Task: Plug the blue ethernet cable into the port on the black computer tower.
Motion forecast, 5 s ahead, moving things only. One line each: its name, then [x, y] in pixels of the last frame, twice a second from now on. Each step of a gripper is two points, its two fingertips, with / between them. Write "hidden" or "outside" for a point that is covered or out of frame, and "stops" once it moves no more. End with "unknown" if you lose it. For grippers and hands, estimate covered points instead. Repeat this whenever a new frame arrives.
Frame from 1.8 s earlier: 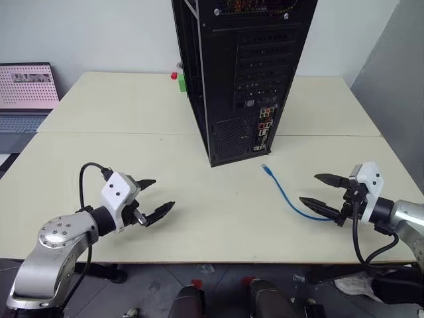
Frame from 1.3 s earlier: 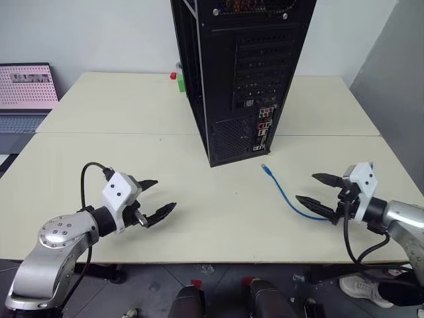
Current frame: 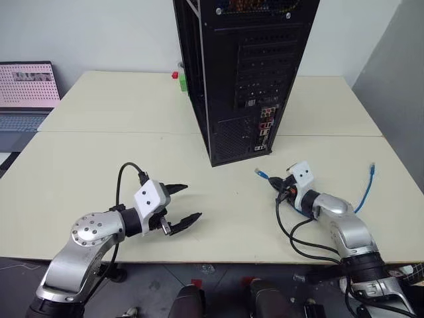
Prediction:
blue ethernet cable: [317, 198] [299, 203] [295, 204] [293, 204] [295, 202] [296, 200] [296, 199] [296, 200] [302, 192] [312, 184] [317, 180]
left gripper: [188, 186]/[203, 213] [207, 185]/[216, 215] [217, 194]/[220, 211] [222, 199]/[222, 208] [226, 193]/[225, 199] [230, 185]/[228, 192] [231, 182]/[229, 190] [229, 181]/[228, 193] [218, 160]/[235, 179] [215, 142]/[244, 163] [216, 140]/[246, 162]
right gripper: [269, 178]/[268, 180] [242, 199]/[242, 203] [236, 202]/[236, 206] [233, 201]/[232, 207] [240, 186]/[237, 200] [239, 179]/[235, 197] [233, 184]/[230, 193] [233, 185]/[232, 189] [252, 164]/[250, 168] [270, 143]/[267, 146] [275, 135]/[271, 137]

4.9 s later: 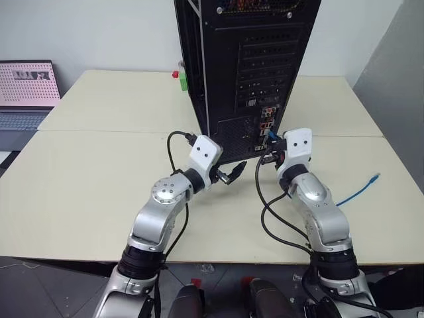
blue ethernet cable: [317, 180] [318, 179] [318, 179] [316, 178] [314, 177] [310, 176] stops
left gripper: [217, 139]/[247, 161] [212, 142]/[243, 165] [209, 143]/[241, 167] [209, 143]/[241, 166] [209, 143]/[240, 166] [209, 143]/[240, 166] [209, 144]/[239, 167] stops
right gripper: [275, 135]/[272, 138] [273, 133]/[270, 135] [271, 131]/[268, 133] [270, 132]/[266, 134] [267, 131]/[263, 133] [263, 130]/[259, 132] [261, 130]/[257, 132] [261, 131]/[258, 133] [262, 130]/[259, 132] stops

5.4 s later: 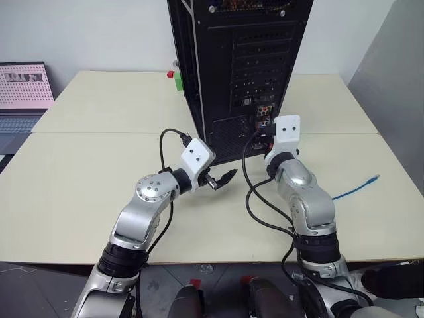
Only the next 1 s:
right gripper: [264, 127]/[261, 129] [260, 125]/[256, 127] [258, 123]/[252, 126]

